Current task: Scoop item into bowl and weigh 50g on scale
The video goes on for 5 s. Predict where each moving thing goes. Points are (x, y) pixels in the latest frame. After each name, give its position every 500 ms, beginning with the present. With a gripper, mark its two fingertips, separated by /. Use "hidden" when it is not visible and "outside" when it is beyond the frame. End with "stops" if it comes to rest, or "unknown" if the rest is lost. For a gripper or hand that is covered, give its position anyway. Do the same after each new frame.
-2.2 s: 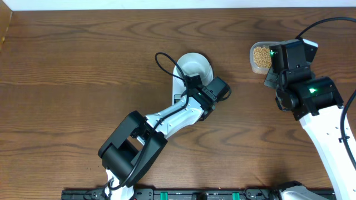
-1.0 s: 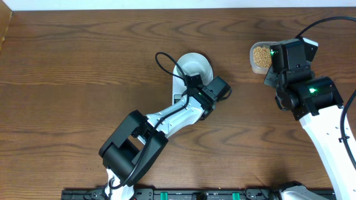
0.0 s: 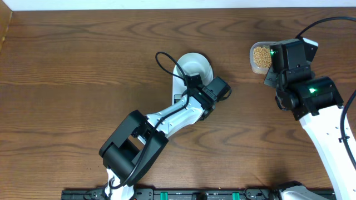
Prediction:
robot's left gripper: (195, 101)/(195, 100) (195, 100)/(195, 99) (195, 100)/(196, 100) (197, 102)/(198, 102) (198, 102)/(199, 102) (196, 101)/(197, 101) (196, 101)/(196, 101) (187, 97)/(189, 97) (163, 93)/(185, 101) (147, 86)/(168, 96) (149, 85)/(170, 94)

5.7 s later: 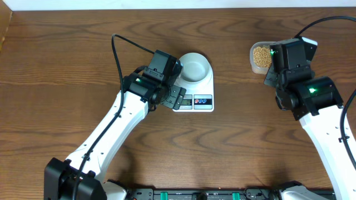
red measuring scoop: hidden hidden hidden hidden hidden (295, 79) (293, 65) (292, 51) (286, 56) (281, 59) (272, 59)
robot's left gripper: (159, 88)/(180, 97) (159, 88)/(180, 97) (166, 85)/(185, 99) (163, 84)/(181, 101) (159, 81)/(177, 97) stops
robot's right gripper: (287, 69)/(287, 69) (287, 69)/(287, 69) (283, 70)/(283, 70) (279, 71)/(279, 71) (276, 72)/(276, 72) (295, 70)/(295, 70) (297, 50)/(297, 50) (294, 37)/(294, 37) (287, 44)/(287, 44) (281, 47)/(281, 47) (272, 48)/(272, 48)

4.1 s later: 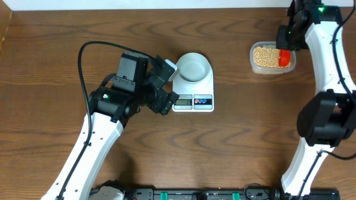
red measuring scoop: (284, 57) (280, 59) (272, 59) (273, 59) (277, 59) (273, 59) (274, 58) (275, 55) (274, 51) (274, 47) (257, 48)
robot's right gripper: (285, 45)/(285, 45) (280, 48)/(280, 48) (271, 48)/(271, 48) (278, 48)/(278, 48) (285, 50)/(285, 50) (280, 52)/(280, 52) (286, 53)/(286, 53) (290, 50)/(290, 50) (297, 47)/(297, 47) (293, 43)/(293, 43) (274, 39)/(274, 39)

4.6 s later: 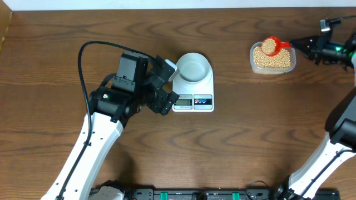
red measuring scoop: (274, 46) (252, 49) (231, 51) (210, 53) (195, 59) (195, 60) (196, 59) (197, 58) (198, 60) (199, 61) (198, 57)
robot's right gripper: (290, 42)/(290, 42) (270, 38)/(270, 38) (245, 39)/(245, 39) (225, 45)/(225, 45) (208, 50)/(208, 50) (206, 51)/(206, 51) (206, 50)/(206, 50) (206, 49)/(206, 49) (204, 51)/(204, 51) (205, 52)/(205, 52) (203, 49)/(203, 49)

